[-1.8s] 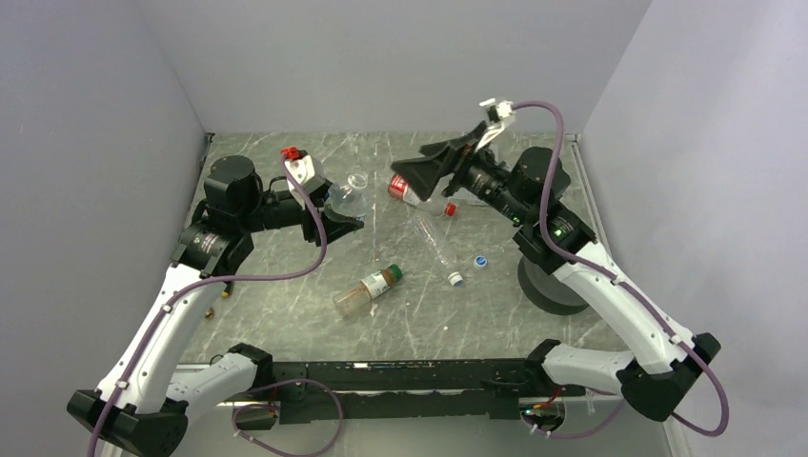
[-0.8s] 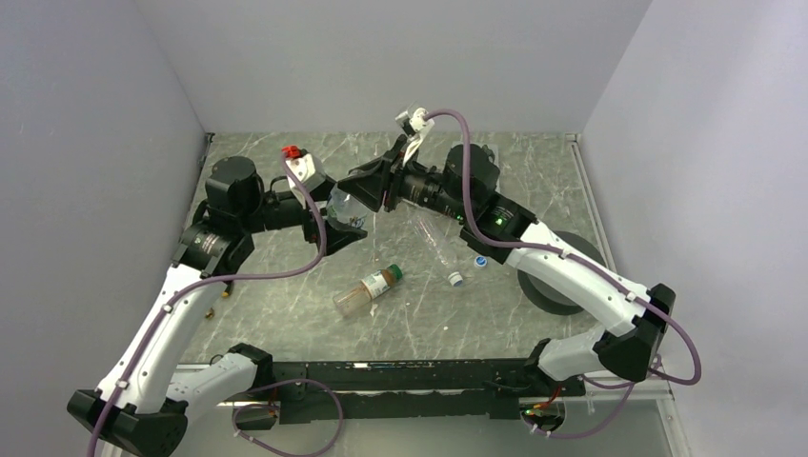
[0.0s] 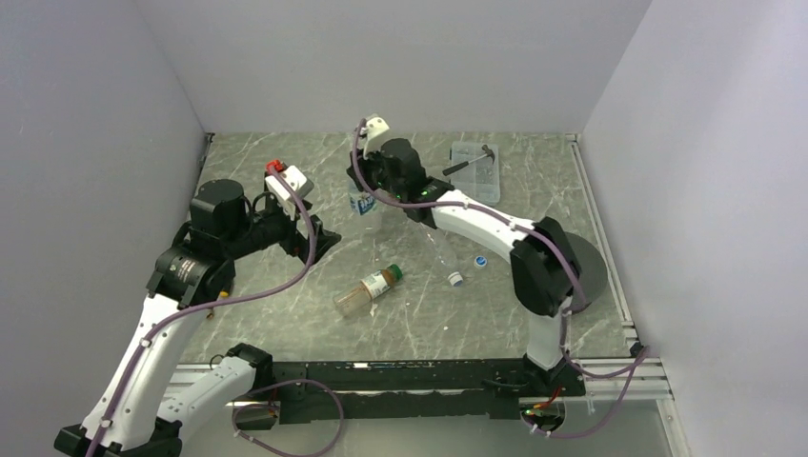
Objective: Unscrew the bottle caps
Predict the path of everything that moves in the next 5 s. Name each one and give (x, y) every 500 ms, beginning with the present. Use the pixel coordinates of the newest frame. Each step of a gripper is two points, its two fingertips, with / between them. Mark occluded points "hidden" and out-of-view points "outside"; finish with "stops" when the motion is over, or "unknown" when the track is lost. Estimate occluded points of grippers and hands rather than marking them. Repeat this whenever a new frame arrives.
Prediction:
clear bottle with blue label: (364, 201) (346, 178) (339, 184) (339, 184) (340, 184) (340, 184) (340, 184) (340, 184) (340, 184) hidden hidden
brown-tinted bottle with white label: (367, 290) (367, 290) (367, 290) (367, 290) (367, 290) (367, 290) (367, 290) (367, 290) (372, 269) (379, 220) (381, 192)
green bottle cap: (394, 273) (394, 273) (394, 273) (394, 273) (394, 273) (394, 273) (394, 273) (395, 274) (399, 254) (402, 203) hidden
robot's left gripper: (312, 206)/(340, 236) (314, 213)/(340, 244) (314, 213)/(339, 245) (314, 212)/(340, 245) (313, 212)/(339, 245) (340, 231)/(360, 253) (361, 270)/(376, 295) (359, 282)/(372, 309) (360, 284)/(366, 301) (378, 198)/(389, 220) (378, 195)/(389, 217)
robot's right gripper: (349, 170)/(359, 164) (334, 153)/(344, 147) (324, 166)/(334, 160) (325, 174)/(348, 162) (335, 166)/(370, 154) (391, 196)/(429, 192) (431, 200)/(471, 203) (435, 200)/(475, 203) (438, 198)/(477, 203) (418, 159)/(454, 162) (386, 146)/(414, 142)

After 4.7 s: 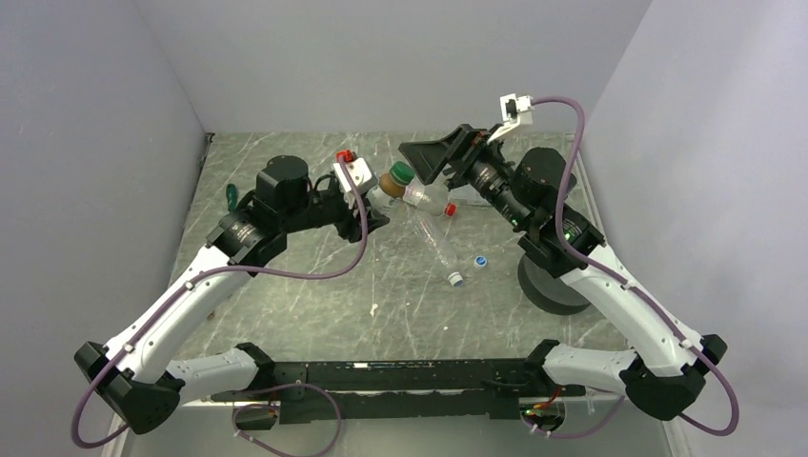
brown-tinted bottle with white label: (383, 193) (379, 191) (376, 189) (377, 189) (374, 192) (367, 195) (364, 188) stops
green bottle cap: (401, 173) hidden hidden hidden hidden (377, 172) hidden hidden hidden (375, 165) (374, 164)
robot's left gripper: (378, 197)/(389, 219) (376, 192)/(387, 214) (375, 188)/(387, 210) (373, 185)/(389, 213) (375, 187)/(395, 223) (378, 194)/(389, 215) (371, 186)/(384, 206) (367, 183)/(381, 202) (370, 185)/(383, 204) (390, 209)/(390, 234) (387, 201)/(390, 226)
robot's right gripper: (402, 144)/(432, 142) (381, 152)/(409, 148) (381, 153)/(404, 151) (384, 156)/(396, 155) (376, 165)/(388, 161) (366, 171)/(379, 164) (366, 148)/(387, 144) (355, 152)/(374, 151) (354, 155)/(369, 152) (354, 184)/(359, 166) (354, 189)/(372, 149)

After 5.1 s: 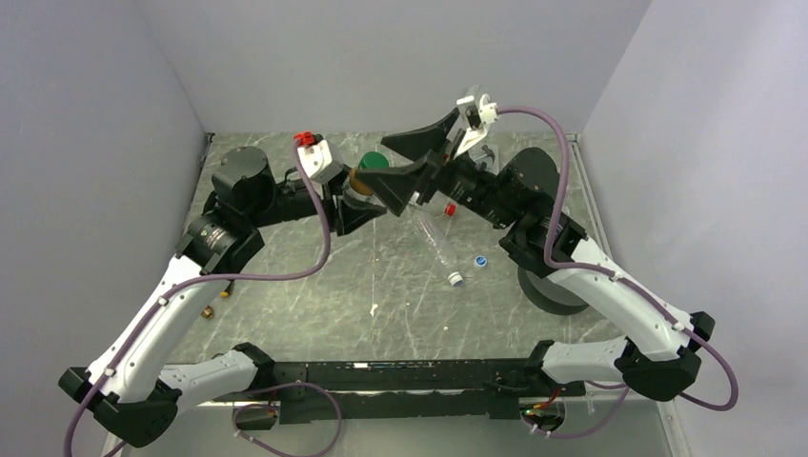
brown-tinted bottle with white label: (361, 189) (356, 179) (357, 180) (360, 191) (363, 203) (359, 193) (356, 179) (358, 183) (362, 199) (364, 218) (361, 224)
green bottle cap: (374, 164) (362, 157) (365, 153) (371, 165) (374, 178) (372, 169) hidden hidden (381, 158) (407, 148) hidden
robot's left gripper: (378, 185)/(387, 209) (359, 170)/(374, 191) (358, 170)/(373, 191) (383, 192)/(390, 215) (391, 219)/(385, 245) (381, 187)/(387, 213) (365, 172)/(378, 194) (364, 173)/(377, 195) (386, 207)/(389, 232) (388, 223)/(386, 249) (382, 228)/(381, 255)
robot's right gripper: (357, 170)/(382, 138) (349, 149)/(381, 138) (351, 150)/(365, 145) (361, 167)/(372, 155) (358, 199)/(358, 177) (362, 173)/(385, 137) (349, 149)/(380, 134) (352, 148)/(365, 142) (364, 174)/(371, 158) (415, 139)/(428, 133) (471, 256)/(486, 259)

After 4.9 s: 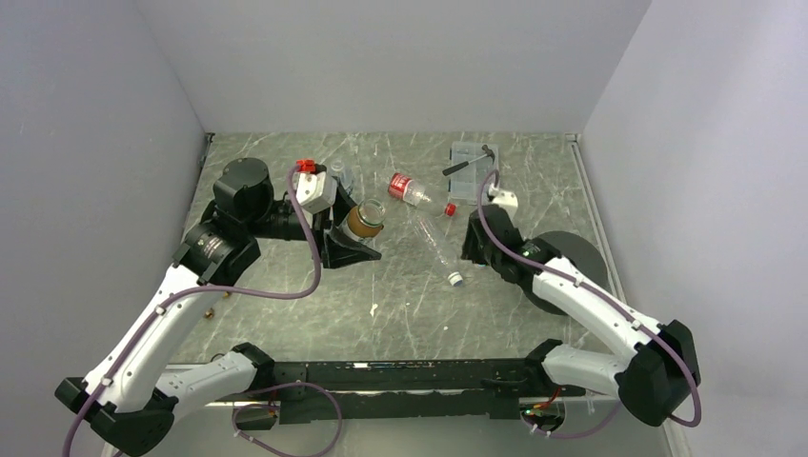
robot's left gripper: (382, 228)/(381, 255) (381, 230)/(380, 256) (381, 230)/(380, 256) (380, 227)/(381, 252) (379, 221)/(383, 245) (377, 219)/(383, 242) (361, 211)/(377, 249) (309, 214)/(336, 240) (310, 218)/(335, 247) (316, 218)/(339, 246) (319, 214)/(342, 243)
robot's right gripper: (466, 246)/(481, 248) (475, 277)/(489, 281) (474, 273)/(493, 280) (462, 233)/(494, 243) (391, 194)/(412, 173) (353, 205)/(363, 190) (360, 198)/(372, 188) (359, 204)/(371, 196) (339, 212)/(350, 204) (335, 217)/(351, 206) (331, 222)/(360, 202)

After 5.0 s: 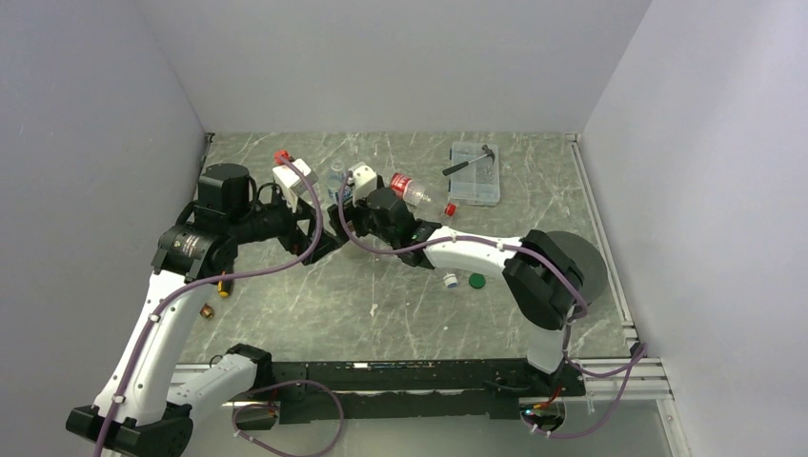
bottle with red label and red cap: (419, 194) (419, 194) (419, 194) (419, 194) (415, 194) (413, 192) (394, 172) (369, 176) (350, 194) (331, 212) (332, 210)
robot's left gripper: (319, 214)/(342, 243) (318, 210)/(342, 238) (323, 211)/(344, 240) (325, 210)/(345, 240) (326, 206)/(347, 236) (326, 205)/(346, 237) (329, 187)/(336, 238) (330, 177)/(329, 218) (331, 196)/(318, 232) (333, 200)/(317, 234) (336, 198)/(322, 226)
robot's right gripper: (331, 222)/(360, 201) (368, 164)/(401, 154) (400, 184)/(430, 178) (398, 187)/(426, 180) (403, 200)/(428, 193) (407, 199)/(424, 193) (390, 169)/(408, 162) (331, 212)/(348, 198) (324, 217)/(342, 203) (322, 228)/(339, 213) (320, 232)/(337, 217)

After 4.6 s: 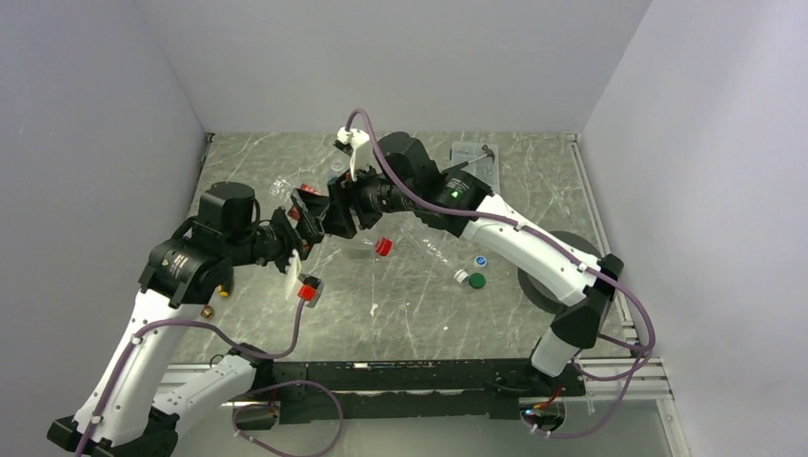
bottle with red label and red cap: (328, 215) (334, 208) (340, 200) (346, 193) (345, 190) (343, 187) (342, 184) (342, 182) (341, 180) (343, 184) (346, 190)
robot's left gripper: (333, 202)/(317, 235) (336, 197)/(324, 221) (335, 192)/(333, 216) (338, 191)/(352, 215) (338, 182)/(355, 204) (335, 176)/(359, 206) (345, 181)/(368, 210) (350, 185)/(367, 205) (345, 174)/(362, 193) (347, 177)/(363, 196) (366, 193)/(373, 216)
robot's right gripper: (321, 228)/(338, 214) (320, 233)/(339, 216) (331, 200)/(361, 176) (371, 138)/(404, 110) (360, 140)/(386, 123) (359, 131)/(369, 126) (344, 143)/(355, 136) (336, 145)/(361, 129) (338, 131)/(360, 125) (339, 132)/(351, 128) (337, 153)/(340, 139)

